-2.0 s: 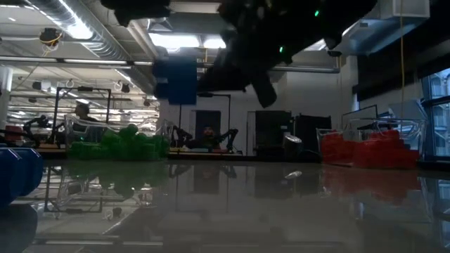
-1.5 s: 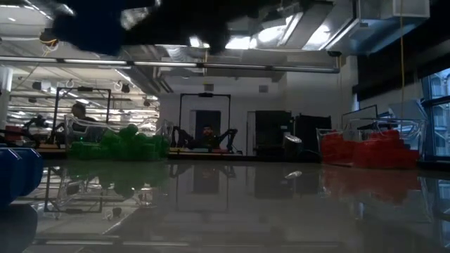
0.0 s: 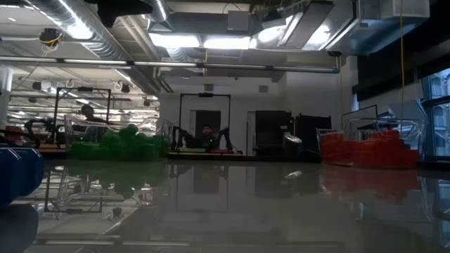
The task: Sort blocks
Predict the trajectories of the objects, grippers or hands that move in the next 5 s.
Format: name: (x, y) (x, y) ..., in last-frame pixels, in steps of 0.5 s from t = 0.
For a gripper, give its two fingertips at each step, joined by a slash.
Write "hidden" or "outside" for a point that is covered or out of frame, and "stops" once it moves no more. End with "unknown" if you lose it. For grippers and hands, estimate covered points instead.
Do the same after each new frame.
robot's left gripper: (152, 9)/outside (171, 16)/(170, 4) (183, 7)/outside (183, 7)/outside (183, 7)/outside (183, 7)/outside (183, 8)/outside (183, 10)/outside stops
robot's right gripper: outside outside/(432, 16) outside outside outside outside outside outside outside outside outside

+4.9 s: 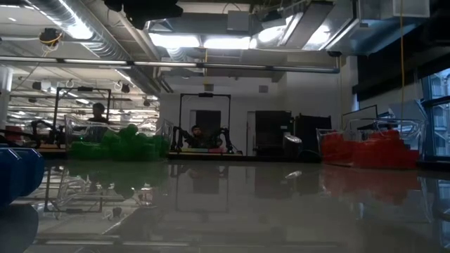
robot's left gripper: (182, 11)/(178, 1) (182, 12)/(178, 1) (181, 13)/(177, 2) (180, 15)/(175, 4) (180, 14)/(176, 3) (180, 14)/(176, 3) outside outside outside stops
robot's right gripper: outside outside outside outside outside outside outside/(386, 94) outside outside outside outside

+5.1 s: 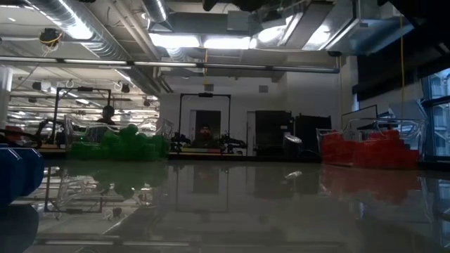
blue toy block: (14, 174) (14, 174) (14, 174) (14, 174) (14, 174) (22, 173) (43, 171) (133, 171) (206, 173) (215, 172) (222, 168)
robot's right gripper: outside outside outside outside outside (3, 103)/(50, 87) outside (110, 215)/(104, 167) (269, 171)/(204, 141) (244, 162)/(206, 140) (236, 192)/(204, 163)

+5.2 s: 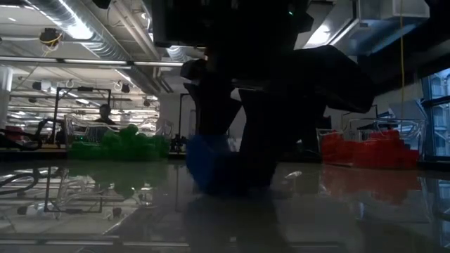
blue toy block: (229, 166) (219, 170) (200, 158) (186, 163) (177, 169) (177, 169) (177, 169) (172, 162) (134, 152) (96, 172) (95, 172)
robot's right gripper: (237, 197)/(204, 168) (229, 192)/(205, 170) (210, 171)/(190, 151) (201, 157)/(187, 145) (183, 132)/(171, 123) (174, 158)/(148, 130) (181, 202)/(158, 179) (176, 196)/(157, 178) (128, 83)/(119, 86) (103, 5)/(102, 12) (109, 114)/(122, 108)

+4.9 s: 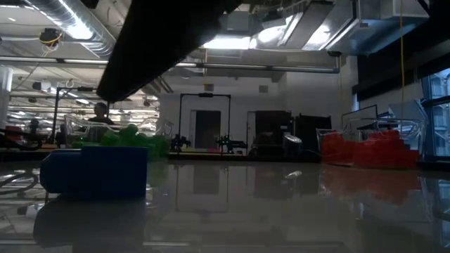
blue toy block: (96, 172) (95, 172) (90, 172) (85, 173) (81, 133) (77, 59) hidden hidden hidden hidden hidden
robot's right gripper: (110, 96)/(118, 97) (99, 135)/(118, 122) (101, 157)/(123, 142) (91, 191)/(118, 165) (87, 181)/(106, 161) (88, 77)/(102, 80) outside outside outside outside outside

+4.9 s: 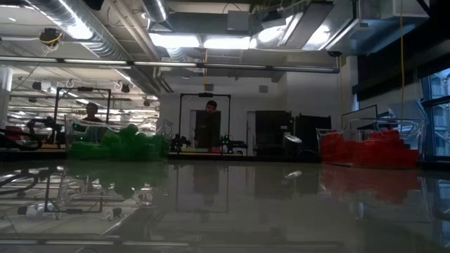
robot's left gripper: outside (145, 15)/(143, 11) (147, 30)/(147, 30) (142, 22)/(142, 22) (142, 24)/(142, 24) (141, 49)/(141, 49) (126, 62)/(126, 62) (116, 56)/(116, 56) stops
robot's right gripper: outside outside/(113, 3) (172, 67)/(164, 63) (261, 70)/(254, 67) (304, 72)/(299, 69) (333, 72)/(330, 70) (344, 73)/(340, 72) (349, 76)/(345, 74) stops

